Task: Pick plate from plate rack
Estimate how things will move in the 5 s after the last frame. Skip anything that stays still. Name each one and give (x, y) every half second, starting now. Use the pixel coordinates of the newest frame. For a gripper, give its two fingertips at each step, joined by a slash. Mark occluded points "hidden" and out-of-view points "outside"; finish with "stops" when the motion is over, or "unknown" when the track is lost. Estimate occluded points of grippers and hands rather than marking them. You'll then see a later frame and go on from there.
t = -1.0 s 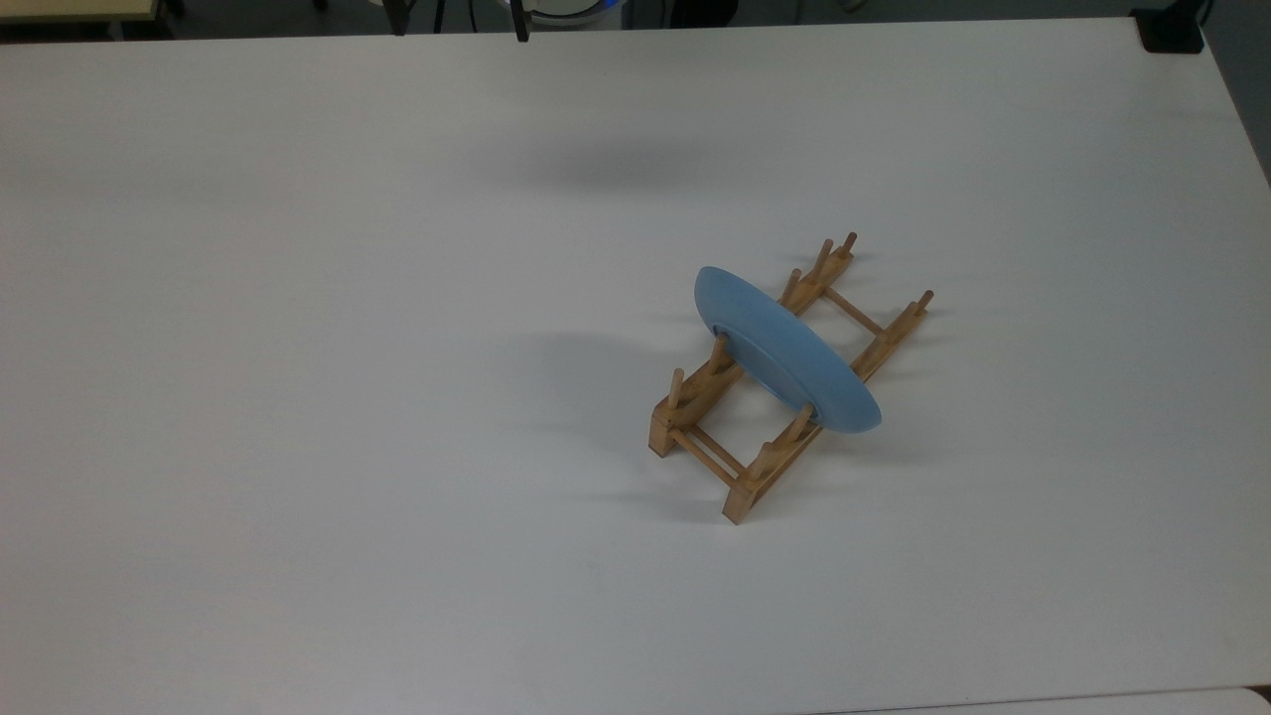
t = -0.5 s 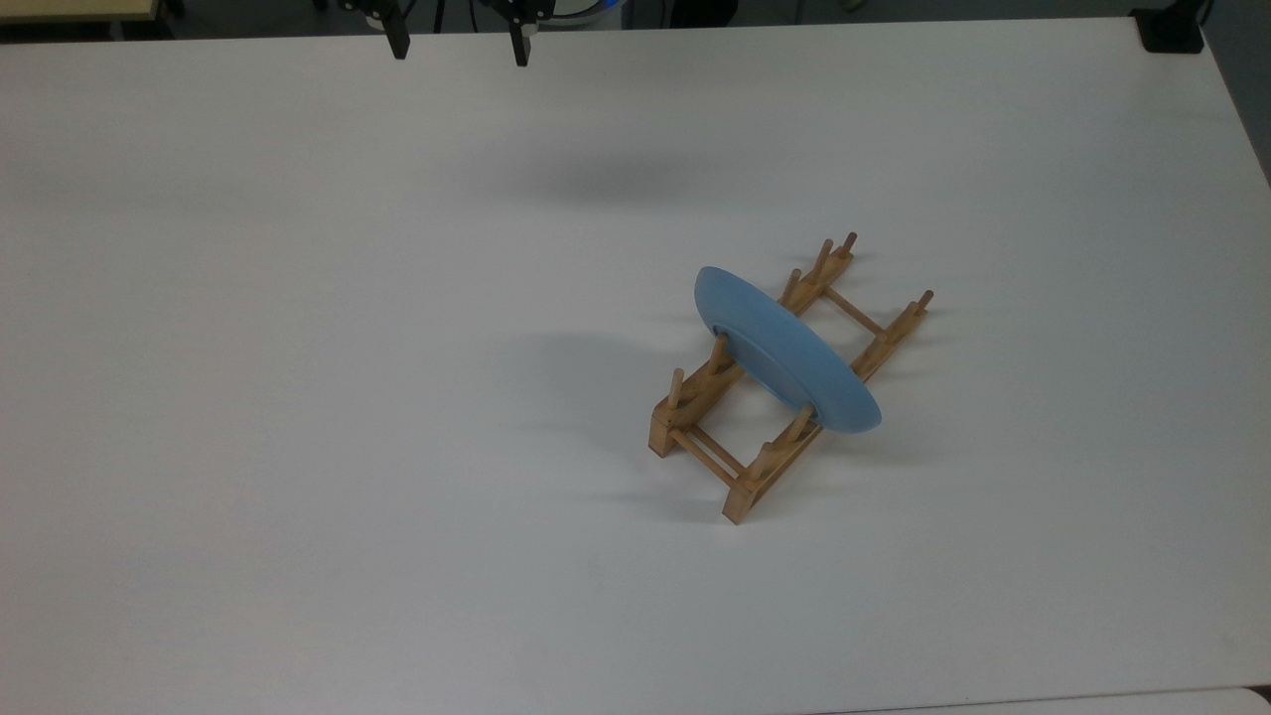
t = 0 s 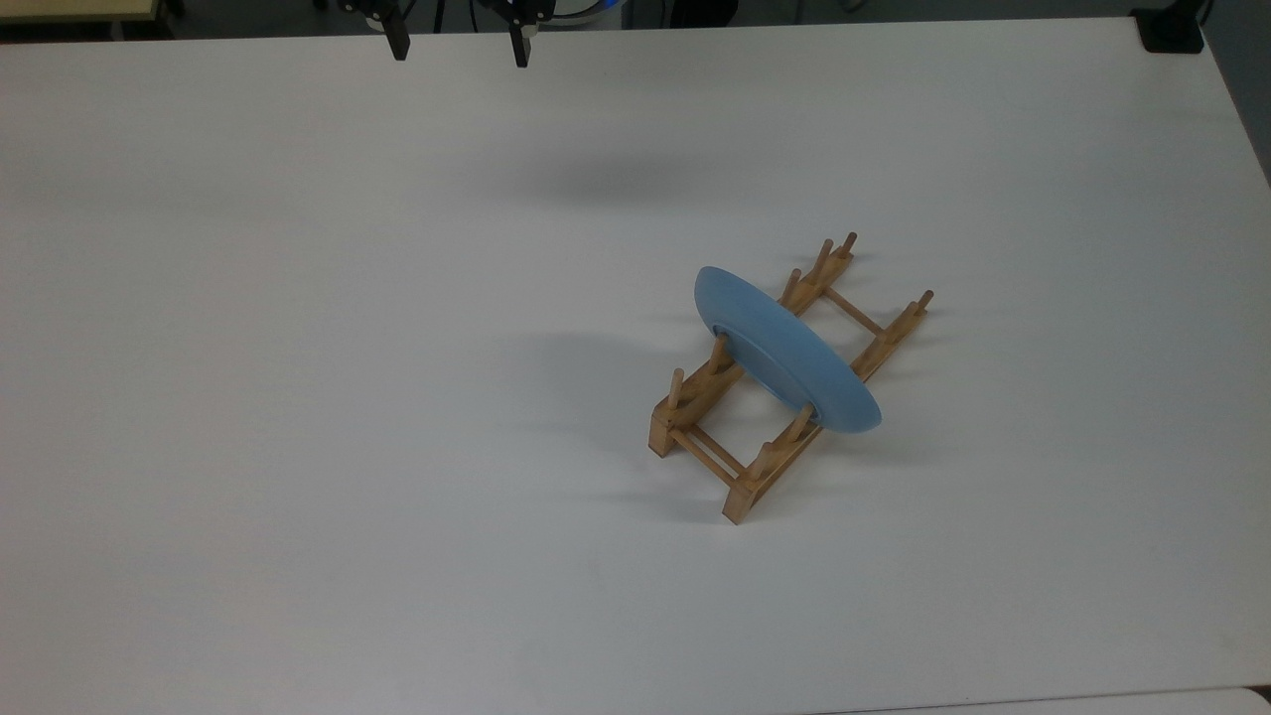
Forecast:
blue plate: (788, 350) (788, 350) (788, 350) (788, 350) (791, 347) (800, 340) (828, 355) (816, 285) (662, 124) (502, 98) (448, 160)
wooden plate rack: (786, 379) (786, 379) (786, 379) (786, 379) (786, 379) (786, 379) (824, 391) stops
gripper: (409, 54)/(520, 61) (409, 54)/(520, 60) (439, 65)/(556, 59) (583, 182)/(700, 164) (688, 280)/(797, 266) (739, 314)/(795, 307) (761, 310)/(774, 309) (750, 236)/(762, 235) (583, 56)/(594, 52) (398, 70)/(407, 65) (378, 149)/(385, 145)

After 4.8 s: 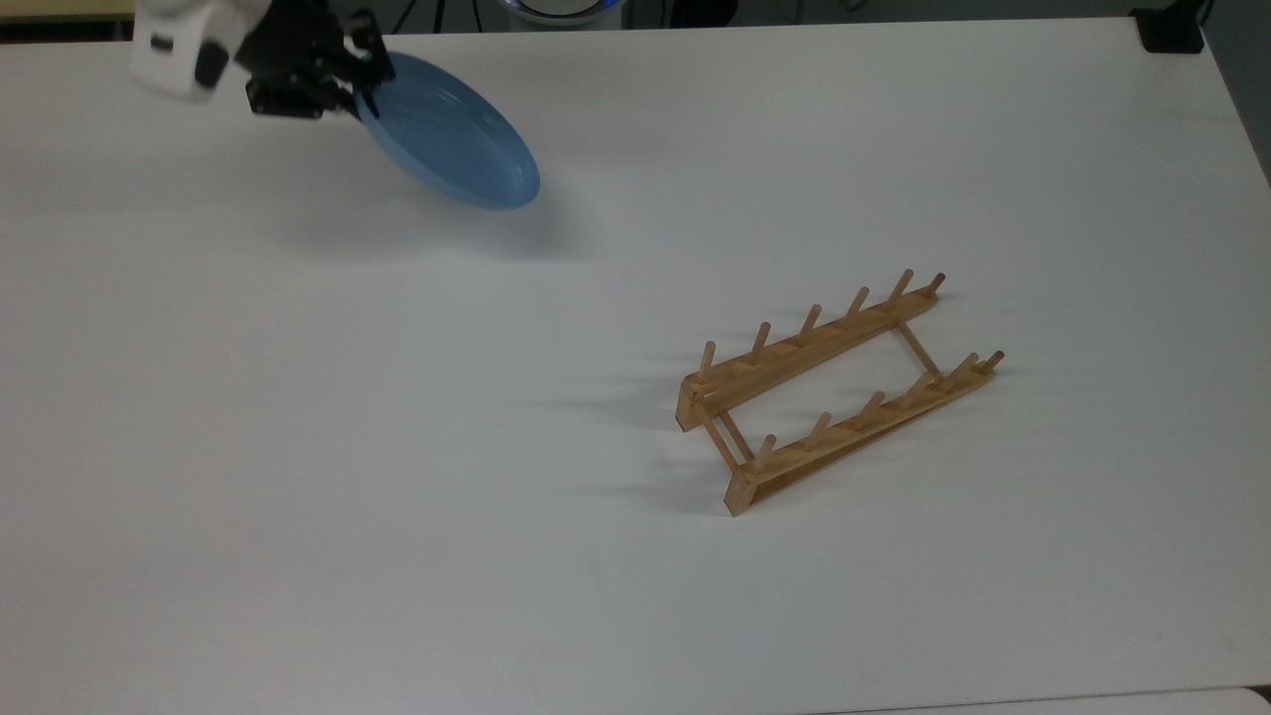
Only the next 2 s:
blue plate: (447, 129) (449, 191) (450, 204) (456, 213) (458, 220)
gripper: (372, 117)/(380, 112) (376, 186)/(383, 182) (364, 212)/(398, 195) (310, 197)/(388, 167) (358, 59)/(456, 49)

